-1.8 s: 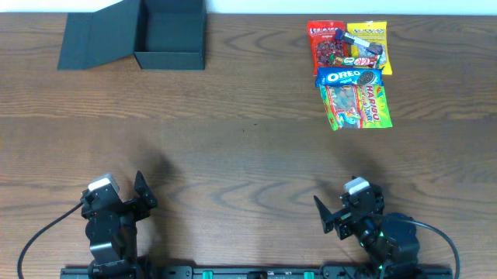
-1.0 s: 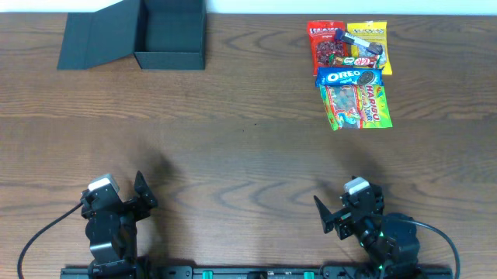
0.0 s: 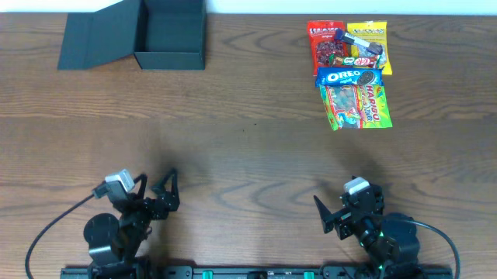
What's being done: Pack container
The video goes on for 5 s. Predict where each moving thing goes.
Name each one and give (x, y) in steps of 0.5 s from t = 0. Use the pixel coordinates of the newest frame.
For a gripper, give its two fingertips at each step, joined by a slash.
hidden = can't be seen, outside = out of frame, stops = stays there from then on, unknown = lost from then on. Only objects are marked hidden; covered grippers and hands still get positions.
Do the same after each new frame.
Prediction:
black box with hinged lid: (135, 36) (135, 36) (135, 36) (135, 38) (139, 50) (144, 65) (149, 79) (149, 79) (168, 80) (213, 85) (234, 85)
left gripper: (144, 174)/(175, 169) (148, 116)/(180, 113) (151, 58)/(185, 58) (157, 53)/(190, 53) (168, 53)/(201, 55) (179, 52)/(213, 56) (191, 51)/(225, 57) (201, 77)/(221, 83) (221, 97)/(231, 102) (255, 129)/(261, 135) (266, 141)/(270, 149)

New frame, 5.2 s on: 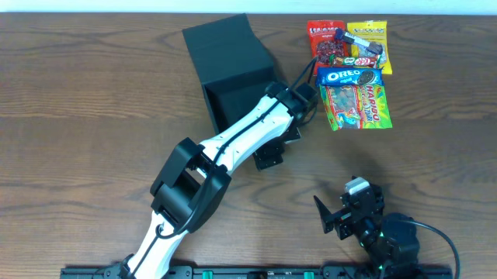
left gripper: (267, 143)/(270, 152) (248, 133)/(252, 139) (228, 124)/(235, 125) (212, 116)/(220, 115) (209, 115)/(218, 115) (205, 115)/(216, 115) (202, 108)/(218, 108) (194, 84)/(228, 84) (196, 97)/(229, 99) stops
right gripper: (315, 196)/(346, 186) (315, 196)/(346, 186) (315, 196)/(346, 186) (315, 196)/(346, 186) (315, 196)/(346, 186) (315, 196)/(346, 186) (315, 196)/(346, 186) (312, 197)/(343, 184) (305, 197)/(332, 172) (332, 180)/(339, 150) (362, 154)/(363, 131)

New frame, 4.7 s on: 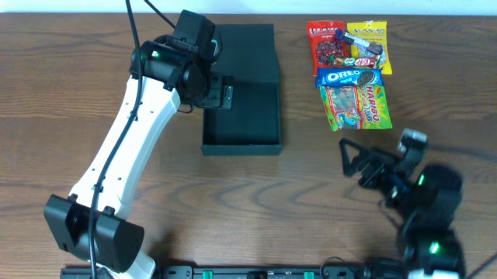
green Haribo bag: (356, 105) (356, 105) (356, 105) (356, 105) (351, 105) (346, 111) (367, 107) (309, 102) (239, 100) (242, 107) (244, 115)
left gripper: (196, 96)/(230, 98) (196, 96)/(230, 98) (196, 96)/(230, 98) (196, 96)/(230, 98) (196, 96)/(229, 99) (195, 97)/(228, 101) (164, 86)/(197, 86) (137, 87)/(170, 85) (116, 93)/(149, 88) stops
right gripper: (345, 172)/(342, 140) (378, 138)/(381, 123) (386, 124)/(385, 112) (380, 121)/(371, 105) (371, 119)/(365, 108) (366, 123)/(367, 119) (364, 102)/(365, 97) (302, 91)/(302, 87) (235, 87)/(236, 83) (233, 86)/(232, 80) (230, 85)/(227, 76)

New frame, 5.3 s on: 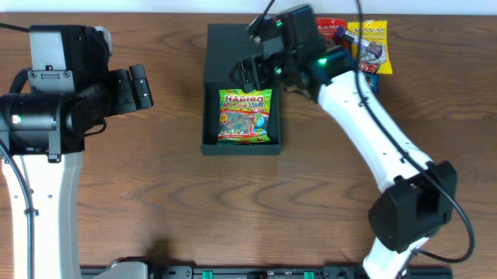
green Haribo bag: (245, 116) (245, 116) (245, 116) (240, 116) (235, 117) stops
blue Oreo pack: (346, 78) (346, 78) (346, 78) (346, 78) (346, 78) (346, 78) (346, 78) (346, 78) (341, 82) (332, 90) (324, 98)
left gripper: (116, 93)/(149, 88) (136, 101)/(160, 98) (176, 119)/(184, 122) (190, 124)/(193, 128) (194, 125)/(196, 128) stops
right gripper: (236, 84)/(231, 74) (247, 115)/(245, 111) (251, 123)/(248, 119) (246, 126)/(244, 123) (238, 128)/(236, 124) (230, 123)/(228, 119) (284, 85)/(283, 72) (335, 74)/(336, 50) (332, 91)/(335, 68) (325, 98)/(331, 78) (319, 105)/(327, 89)

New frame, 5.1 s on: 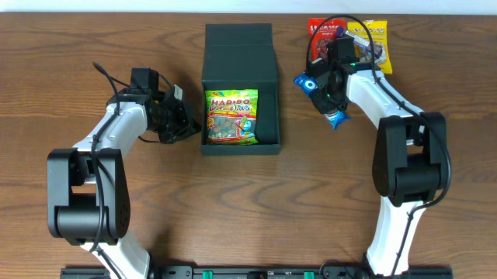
blue Oreo pack: (322, 100) (316, 89) (283, 102) (265, 116) stops
purple chocolate bar: (359, 42) hidden (359, 42) (359, 42) (359, 42) (359, 42) (359, 42) (359, 42) (359, 42) (359, 42) (356, 52)
left gripper: (197, 125)/(200, 129) (186, 119)/(187, 125) (175, 119)/(176, 126) stops
right gripper: (317, 107)/(326, 91) (309, 93)/(323, 85) (274, 102)/(291, 98) (254, 111)/(273, 109) (251, 107)/(276, 106) (247, 105)/(270, 104) (246, 105)/(256, 105) (246, 102)/(253, 102) (294, 58)/(306, 63) (344, 24)/(359, 33) (345, 40)/(356, 46)

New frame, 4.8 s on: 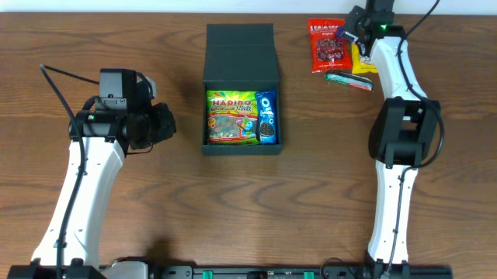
yellow candy bag: (370, 47) (370, 47) (370, 47) (370, 47) (371, 44) (370, 37) (343, 24) (318, 50) (244, 101) (228, 115) (228, 116)
purple chocolate bar: (359, 42) (351, 68) (356, 71) (356, 71) (357, 74) (357, 81) (357, 81) (357, 81) (358, 81) (360, 83) (363, 82)
green and red KitKat bar: (349, 81) (348, 89) stops
left gripper: (172, 121)/(174, 129) (172, 121)/(174, 129) (172, 121)/(174, 129) (172, 120)/(174, 128) (172, 120)/(174, 128) (172, 120)/(174, 128) (168, 122)/(174, 128) (148, 133)/(175, 126) (144, 138)/(173, 133) stops
right gripper: (346, 33)/(359, 40) (343, 51)/(351, 56) (357, 41)/(372, 48) (358, 49)/(380, 60) (365, 51)/(372, 55) (366, 38)/(371, 42) (348, 24)/(350, 29) (334, 48)/(336, 53) (248, 98)/(251, 104) (213, 113)/(232, 126) (223, 105)/(228, 122)

